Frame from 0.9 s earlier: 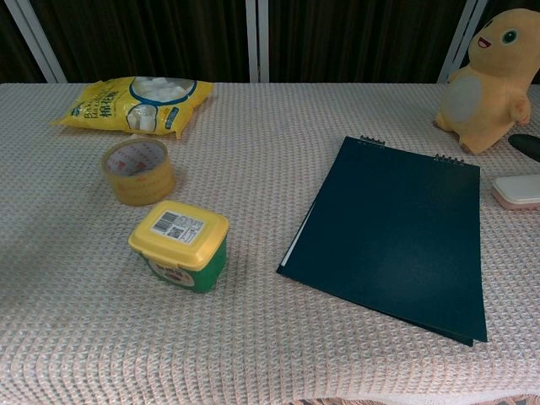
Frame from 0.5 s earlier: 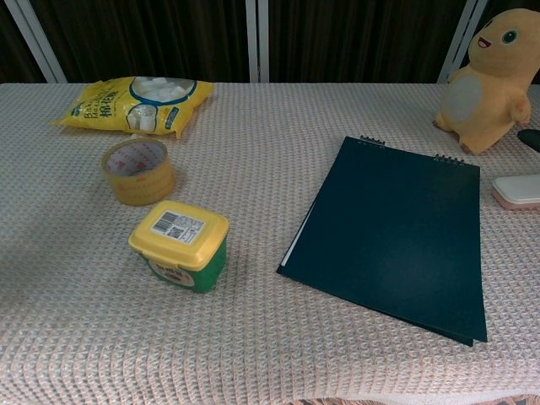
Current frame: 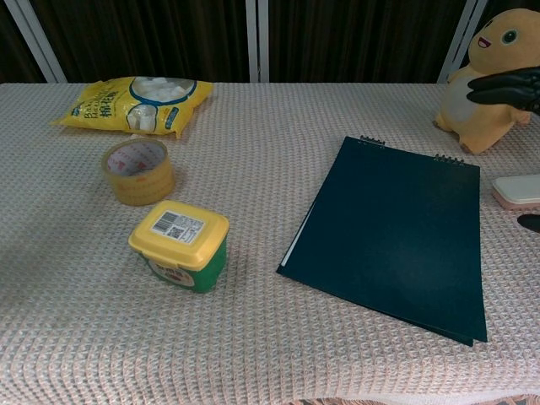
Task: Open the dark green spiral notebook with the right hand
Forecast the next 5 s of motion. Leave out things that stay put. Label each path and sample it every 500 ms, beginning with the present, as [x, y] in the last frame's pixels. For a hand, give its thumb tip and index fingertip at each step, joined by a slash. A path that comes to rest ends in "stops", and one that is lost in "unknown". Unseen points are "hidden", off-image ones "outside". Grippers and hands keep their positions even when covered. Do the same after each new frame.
dark green spiral notebook: [396, 234] [396, 234] [394, 233] [392, 232] [390, 229] [390, 222] [389, 190] [390, 168] [397, 166] [401, 165] [402, 183]
yellow plush dinosaur toy: [493, 83] [493, 83] [493, 83] [493, 83] [493, 83] [493, 83] [493, 83] [493, 83] [493, 83] [500, 84] [507, 83]
right robot hand: [518, 220]/[467, 96] [503, 339]/[412, 257] [485, 339]/[417, 278] [466, 324]/[435, 297] [457, 281]/[451, 273] [443, 176]/[440, 163] [418, 61]/[419, 46] [420, 6]/[422, 0] [447, 2]/[446, 0] [472, 6]/[474, 5] outside

